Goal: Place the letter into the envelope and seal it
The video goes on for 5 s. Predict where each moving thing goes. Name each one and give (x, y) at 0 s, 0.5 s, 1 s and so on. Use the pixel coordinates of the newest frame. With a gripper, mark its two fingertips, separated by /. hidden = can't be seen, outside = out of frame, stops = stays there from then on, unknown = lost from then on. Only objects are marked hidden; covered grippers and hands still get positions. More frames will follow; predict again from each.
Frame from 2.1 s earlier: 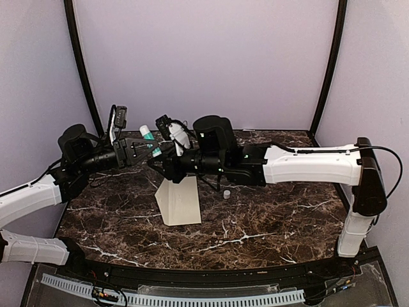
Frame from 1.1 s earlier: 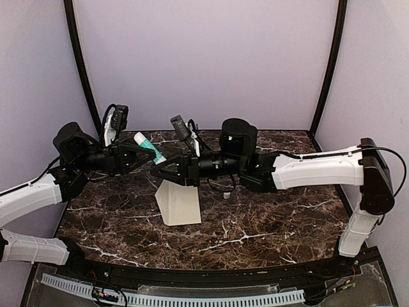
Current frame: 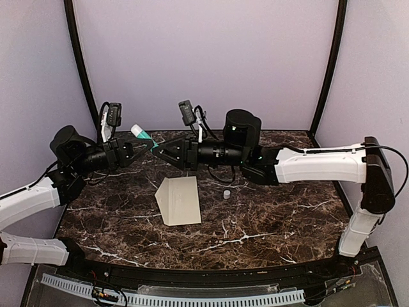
green and white glue stick: (147, 140) (148, 141) (155, 145) (157, 148) (157, 148) (153, 141) (149, 130) (150, 129) (152, 130) (152, 130) (157, 130)
robot's left gripper: (153, 141)/(152, 142) (155, 142)/(153, 143) (150, 138)/(150, 138) (150, 139)/(149, 139) (152, 142)/(151, 142) (148, 134)/(147, 133) (142, 124)/(140, 123) (145, 124)/(144, 124) stops
robot's right gripper: (153, 152)/(157, 148) (153, 152)/(154, 151) (160, 155)/(162, 153) (162, 160)/(164, 158) (161, 159)/(164, 157) (161, 148)/(171, 143) (152, 131)/(161, 129) (149, 129)/(154, 128) (148, 128)/(151, 128) (148, 130)/(150, 130) (151, 133)/(153, 132)

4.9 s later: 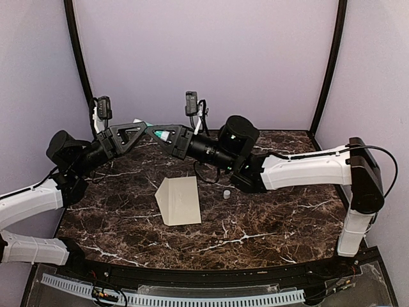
green and white glue stick: (152, 130) (172, 129) (191, 148) (199, 161) (200, 172) (200, 182) (203, 196) (201, 206) (197, 209) (195, 212) (193, 216)
cream envelope: (180, 201) (180, 201) (180, 201) (180, 200) (181, 199) (182, 198) (184, 215) (183, 221) stops
robot's left gripper: (147, 125)/(145, 124) (144, 142)/(146, 138) (141, 188)/(157, 181) (150, 203)/(161, 198) (159, 202)/(164, 199) (166, 192)/(166, 192) (170, 208)/(170, 208) stops
robot's right gripper: (148, 130)/(150, 130) (169, 128)/(172, 128) (195, 144)/(199, 143) (194, 164)/(199, 163) (193, 170)/(197, 169) (194, 180)/(198, 179) (197, 196)/(201, 195) (194, 209)/(199, 208) (192, 213)/(196, 211) (191, 215)/(195, 213) (189, 220)/(193, 218)

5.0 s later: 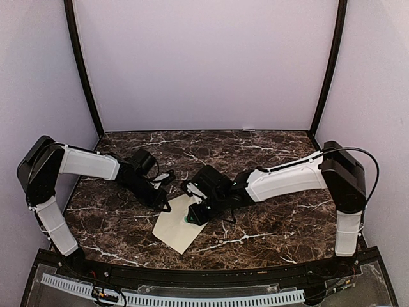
green and white glue stick: (193, 216) (197, 207) (208, 180) (207, 146) (201, 160) (192, 194) (187, 206) (186, 211) (187, 213) (187, 212) (187, 209)
robot's left gripper: (169, 210)/(170, 210) (170, 210)/(170, 210) (161, 186)/(173, 189) (134, 125)/(145, 129) (151, 178)/(166, 179) (155, 206)/(166, 207) (160, 212)/(167, 212) (164, 214)/(165, 215) stops
robot's right gripper: (188, 220)/(193, 218) (188, 221)/(192, 218) (205, 180)/(207, 180) (206, 141)/(205, 140) (197, 166)/(200, 165) (188, 197)/(192, 195) (182, 211)/(187, 209) (184, 216)/(189, 214) (184, 217)/(189, 215) (185, 216)/(189, 214) (186, 213)/(191, 211)

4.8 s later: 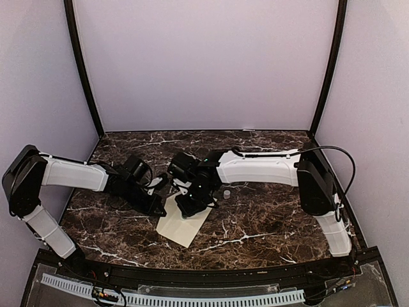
green and white glue stick: (187, 211) (189, 206) (190, 203) (190, 204) (189, 209) (188, 212) (191, 206) (193, 202) (195, 201) (193, 207) (190, 212)
robot's right gripper: (186, 215)/(190, 212) (188, 209)/(193, 207) (189, 204)/(194, 202) (188, 208)/(193, 206) (185, 215)/(190, 214) (185, 216)/(189, 215) (189, 209)/(193, 208) (191, 204)/(195, 203) (194, 203)/(199, 202) (190, 212)/(195, 211) (187, 217)/(191, 216)

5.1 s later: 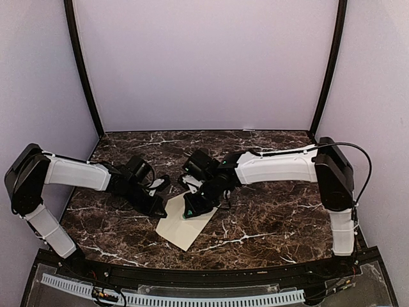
green and white glue stick: (190, 212) (191, 215) (193, 212) (196, 206) (198, 205) (196, 214) (194, 219) (196, 216) (200, 209) (200, 209) (195, 220)
robot's right gripper: (187, 217)/(191, 215) (189, 220)/(194, 218) (192, 215)/(196, 214) (195, 209)/(199, 208) (196, 209)/(200, 208) (193, 218)/(198, 217) (190, 223)/(195, 222) (194, 218)/(199, 217) (198, 211)/(203, 211) (197, 213)/(201, 212) (191, 224)/(195, 223)

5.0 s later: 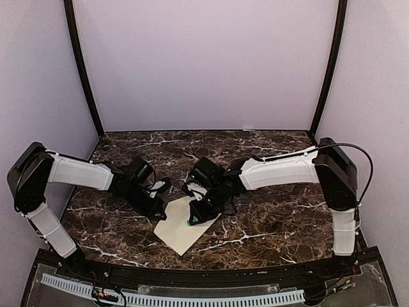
green and white glue stick: (195, 219) (192, 224) (197, 213) (201, 205) (201, 205) (194, 217) (193, 217) (199, 205) (197, 208) (191, 217) (195, 212)
robot's right gripper: (191, 224)/(196, 222) (188, 229)/(192, 227) (194, 217)/(198, 216) (200, 206)/(205, 205) (199, 208)/(203, 207) (191, 223)/(195, 221) (190, 221)/(194, 220) (197, 208)/(201, 207) (195, 210)/(199, 209) (188, 223)/(192, 222) (193, 216)/(197, 215)

